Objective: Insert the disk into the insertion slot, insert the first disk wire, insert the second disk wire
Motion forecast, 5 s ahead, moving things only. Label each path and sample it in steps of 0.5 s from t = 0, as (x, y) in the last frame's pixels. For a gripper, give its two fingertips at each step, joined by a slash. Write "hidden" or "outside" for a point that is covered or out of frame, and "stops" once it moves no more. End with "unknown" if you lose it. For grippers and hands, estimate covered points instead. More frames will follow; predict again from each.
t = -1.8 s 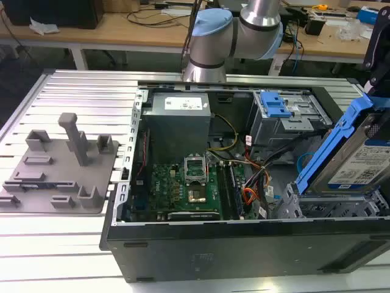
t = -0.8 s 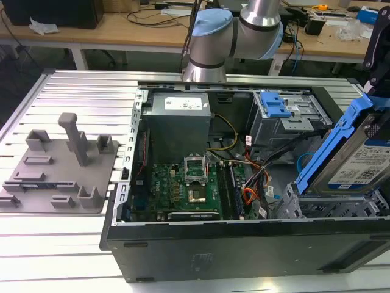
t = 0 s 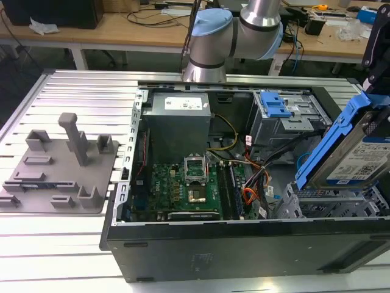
gripper: (360, 114)/(373, 131) (358, 112)/(370, 129) (357, 111)/(369, 128) (357, 113)/(368, 130) (359, 114)/(371, 131) (361, 114)/(373, 131) (360, 114)/(373, 131) (358, 111)/(369, 127) stops

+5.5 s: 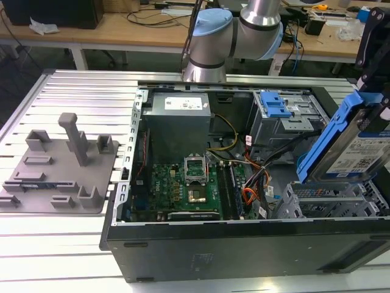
hard disk in blue caddy: (360, 144) (359, 145) (359, 146) (358, 147) (357, 150) (357, 151) (356, 153) (355, 156) (352, 158) (350, 162) (348, 167)
gripper: (355, 110)/(367, 126) (354, 112)/(365, 128) (353, 113)/(364, 129) (352, 115)/(363, 131) (352, 117)/(363, 133) (351, 120)/(362, 136) (351, 122)/(361, 138) (349, 124)/(360, 140) (348, 127)/(358, 143) (345, 131)/(355, 147) (341, 136)/(351, 152)

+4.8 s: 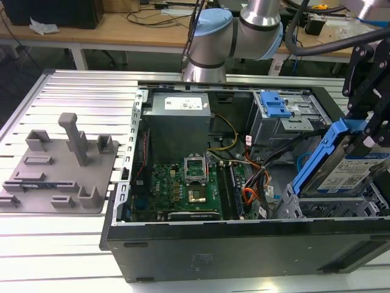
hard disk in blue caddy: (349, 164) (346, 169) (343, 174) (338, 181) (323, 201) (316, 209) stops
gripper: (343, 133)/(353, 149) (339, 140)/(348, 156) (335, 146)/(344, 162) (331, 151)/(340, 168) (328, 144)/(345, 174) (328, 144)/(345, 174) (328, 144)/(345, 174) (328, 144)/(345, 174) (330, 148)/(348, 179) (337, 159)/(358, 190) (337, 162)/(357, 191)

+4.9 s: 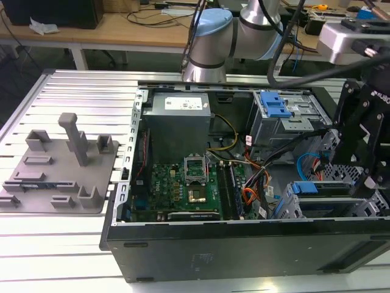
gripper: (338, 162)/(356, 192) (332, 152)/(350, 178) (324, 139)/(340, 162) (322, 134)/(338, 154) (333, 139)/(352, 157) (348, 144)/(371, 160) (355, 147)/(376, 159) (352, 143)/(372, 154) (338, 133)/(355, 143) (332, 136)/(347, 145) (330, 138)/(345, 148)

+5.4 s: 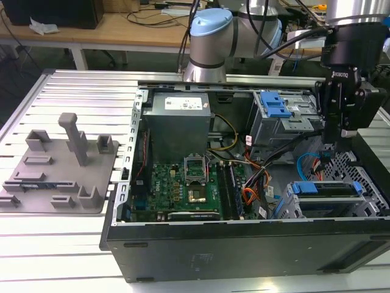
gripper: (327, 141)/(341, 149) (326, 144)/(337, 151) (325, 146)/(335, 153) (323, 147)/(333, 154) (323, 148)/(332, 155) (323, 147)/(332, 154) (321, 147)/(330, 154) stops

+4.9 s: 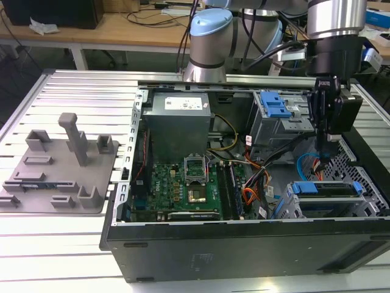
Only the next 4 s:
gripper: (322, 149)/(328, 153) (322, 149)/(329, 154) (323, 151)/(328, 153) (325, 152)/(327, 153) (324, 152)/(326, 153) (329, 153)/(331, 154) (332, 158)/(334, 159) (330, 159)/(332, 161) (328, 160)/(330, 161)

